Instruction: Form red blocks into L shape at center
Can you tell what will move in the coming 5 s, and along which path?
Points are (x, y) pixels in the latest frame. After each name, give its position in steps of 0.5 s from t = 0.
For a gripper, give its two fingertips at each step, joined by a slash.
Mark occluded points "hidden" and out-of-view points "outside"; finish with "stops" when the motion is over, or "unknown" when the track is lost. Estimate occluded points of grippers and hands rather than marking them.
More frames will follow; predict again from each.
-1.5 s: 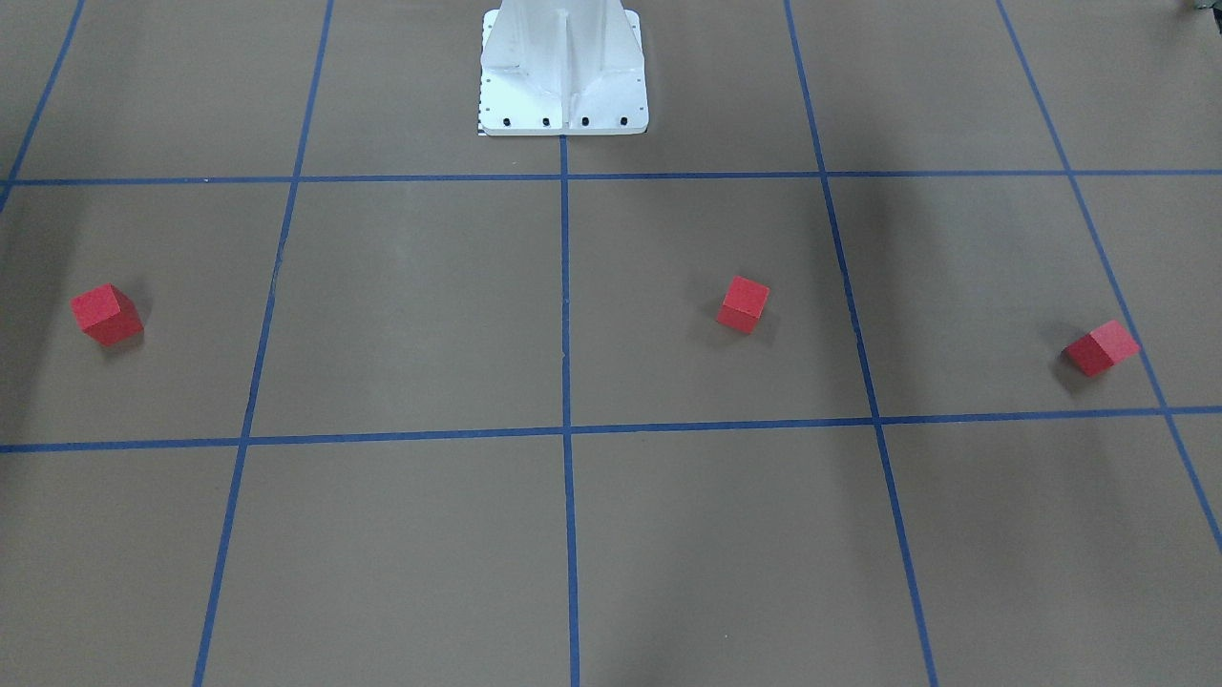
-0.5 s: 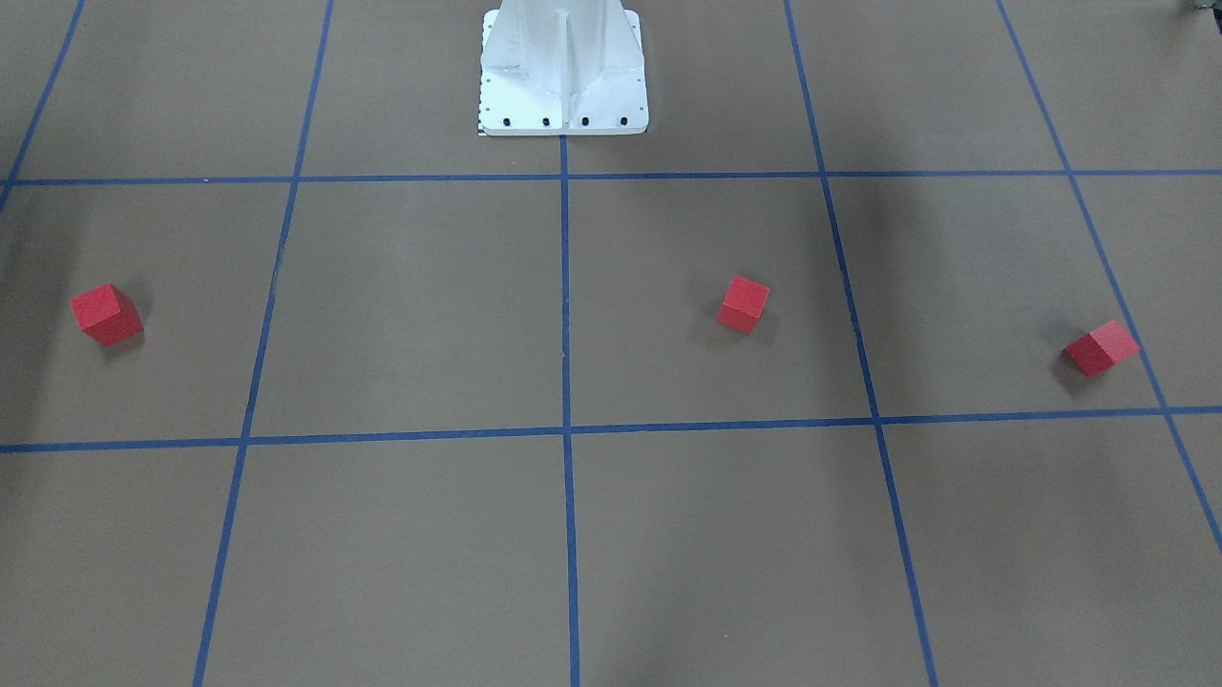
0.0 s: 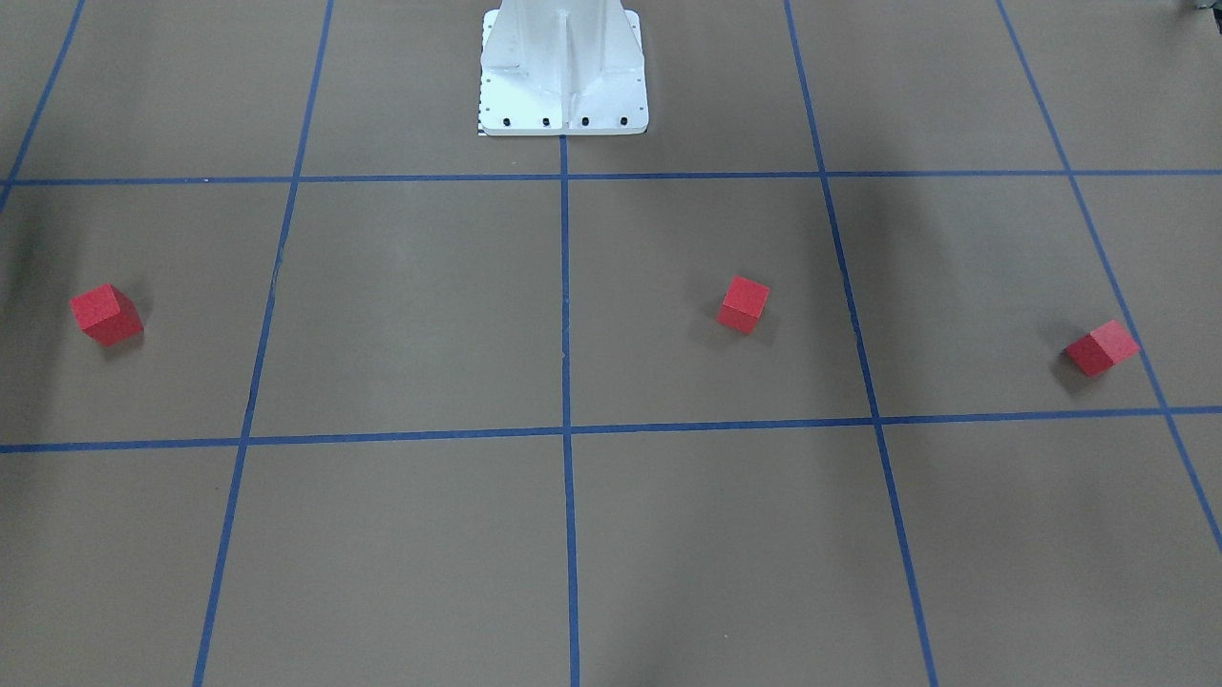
red cube: (107, 315) (107, 315) (107, 315) (107, 315) (107, 315) (110, 315) (119, 315) (220, 327) (319, 328) (417, 311) (515, 295)
robot's right gripper: outside outside (81, 336)/outside (109, 296)/(34, 324) (130, 292)/(58, 316) (131, 297)/(63, 321) (133, 304)/(92, 320) (190, 324)/(147, 338) (371, 315)/(329, 321) (506, 296)/(466, 297) (563, 289)/(524, 288)

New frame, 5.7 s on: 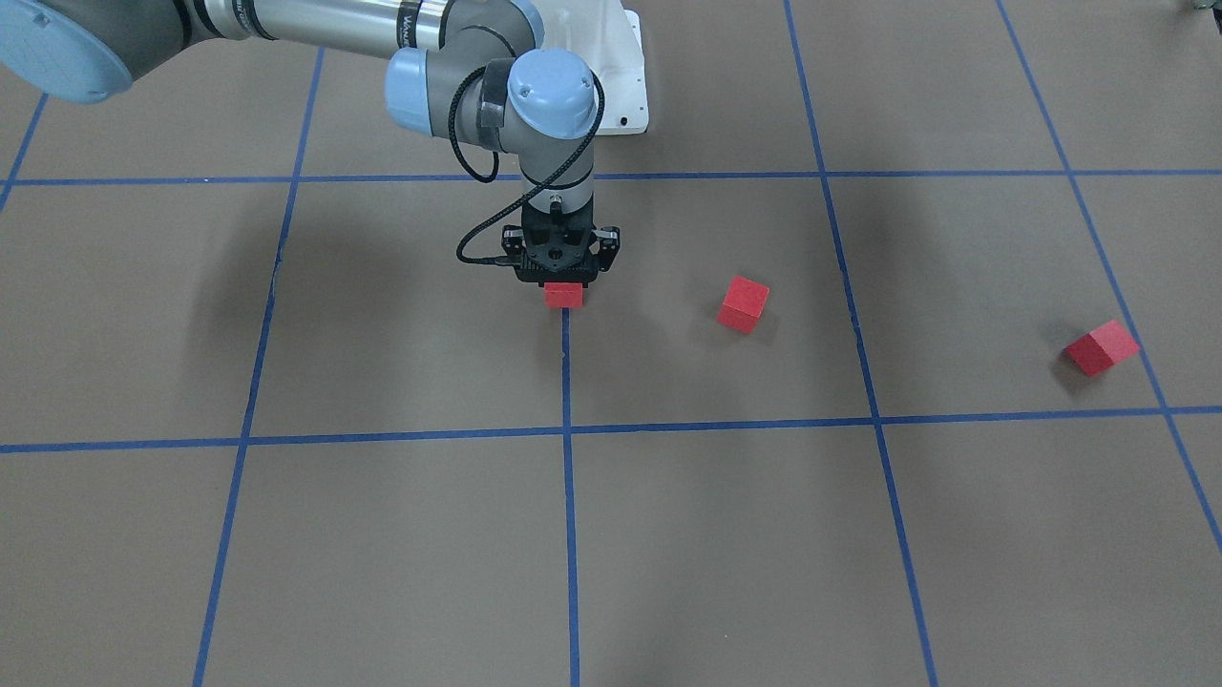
robot's left gripper: outside outside outside outside outside outside/(1206, 300) (1041, 328)/(968, 290) (829, 296)/(770, 259) (798, 298)/(740, 267) (785, 321)/(726, 294) (782, 321)/(722, 297)
robot's right gripper: (582, 284)/(544, 284) (581, 286)/(544, 285) (584, 285)/(542, 284) (589, 283)/(538, 283) (577, 304)/(509, 304) (422, 366)/(341, 374) (103, 399)/(3, 421) outside outside stops

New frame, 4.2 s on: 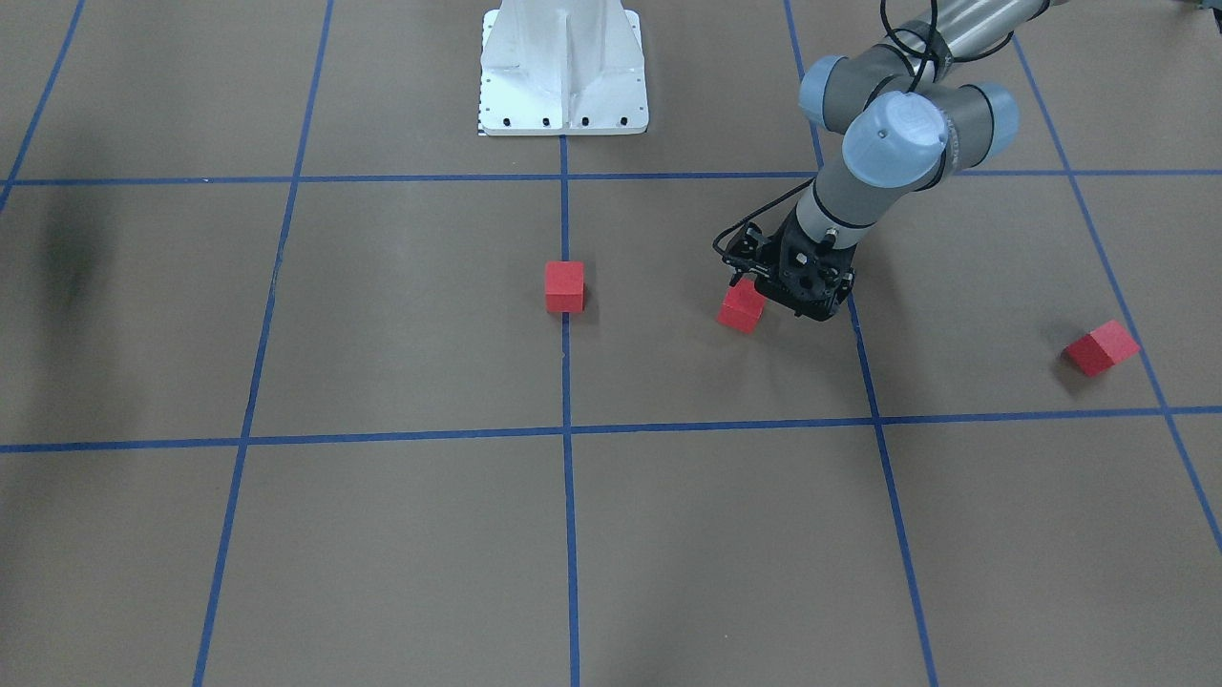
red cube: (743, 305) (743, 305) (743, 305) (743, 305) (743, 305) (723, 307) (692, 310) (676, 311) hidden hidden (554, 326)
robot's left gripper: (794, 312)/(735, 283) (782, 321)/(723, 295) (780, 320)/(720, 296) (772, 318)/(720, 297) (763, 317)/(723, 300) (758, 314)/(722, 300) (729, 308)/(692, 295) (649, 335)/(609, 324) (585, 341)/(544, 336) (574, 331)/(534, 327) (575, 328)/(535, 326)

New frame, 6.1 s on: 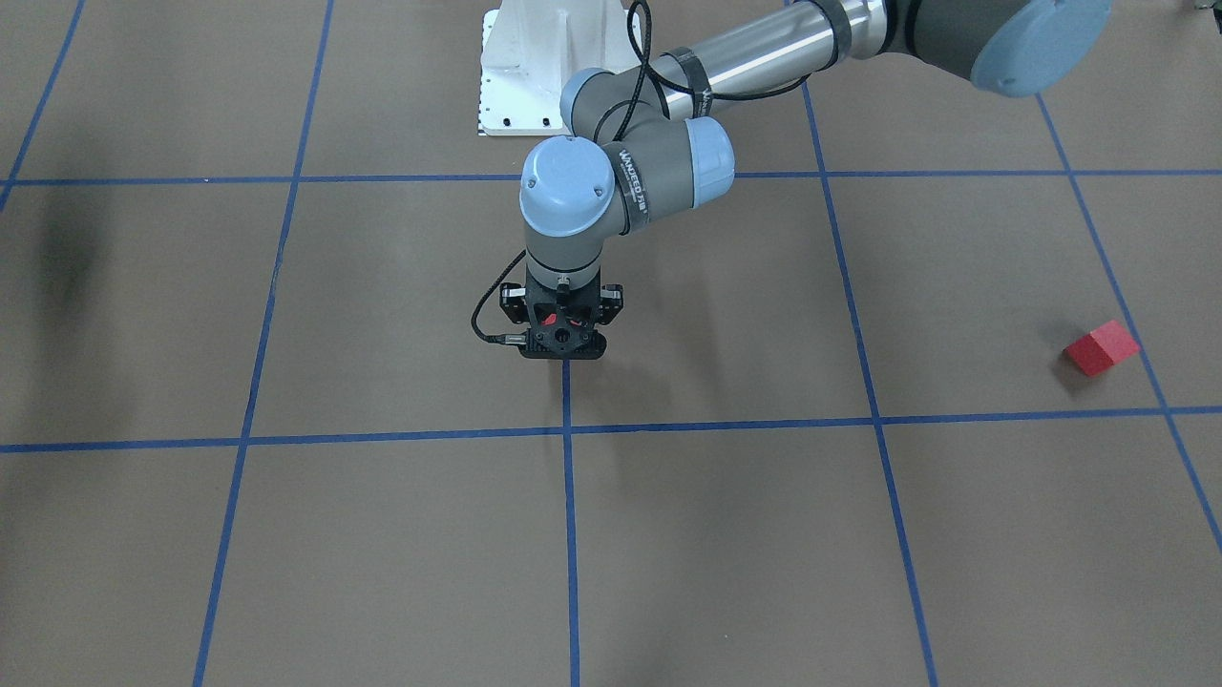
robot's left gripper: (579, 331)/(540, 329) (581, 328)/(542, 327) (582, 327)/(540, 325) (584, 327)/(541, 326) (584, 327)/(543, 326) (582, 327)/(543, 326) (582, 326)/(543, 325) (580, 325)/(542, 324) (584, 325)/(539, 323) (594, 318)/(525, 314) (698, 306)/(631, 287)

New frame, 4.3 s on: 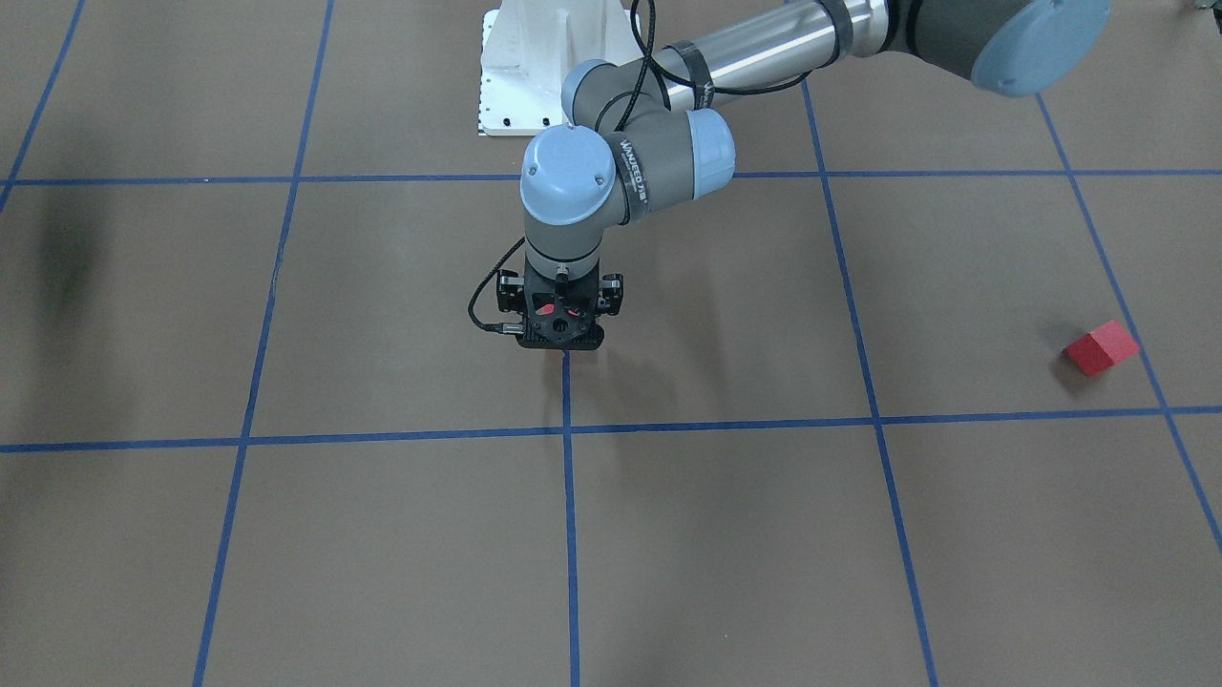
robot's left gripper: (584, 322)/(531, 319) (645, 308)/(576, 295) (850, 311)/(787, 279) (1034, 322)/(977, 277) (1129, 342)/(1077, 295) (1141, 343)/(1088, 299) (1140, 346)/(1086, 302) (1140, 357)/(1085, 313) (1141, 365)/(1087, 321) stops

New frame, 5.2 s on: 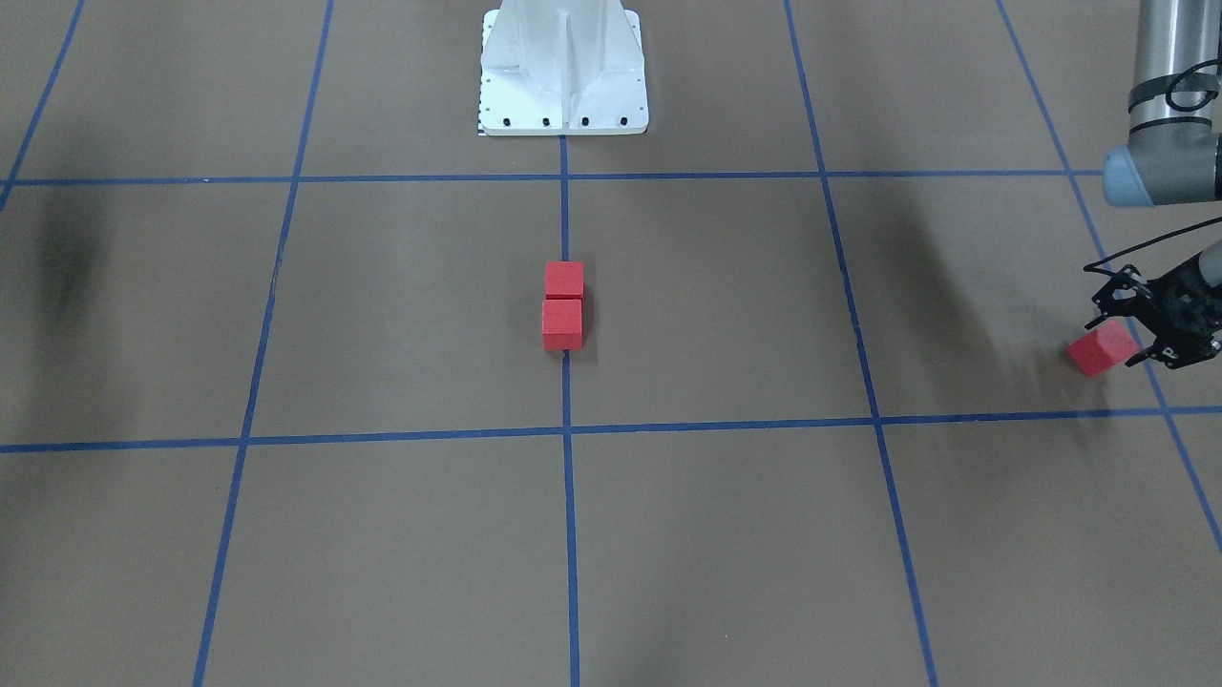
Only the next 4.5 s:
red cube: (1102, 347) (1094, 358) (1086, 368) (1027, 379) (928, 385) (834, 361) (739, 337) (659, 318) (636, 316) (613, 313)
robot's left gripper: (1130, 364)/(1092, 330) (1123, 359)/(1090, 325) (1113, 371)/(1084, 341) (1080, 409)/(1050, 373) (935, 407)/(910, 370) (837, 380)/(820, 343) (723, 342)/(715, 304) (665, 337)/(661, 300) (633, 335)/(632, 298) (619, 330)/(619, 295)

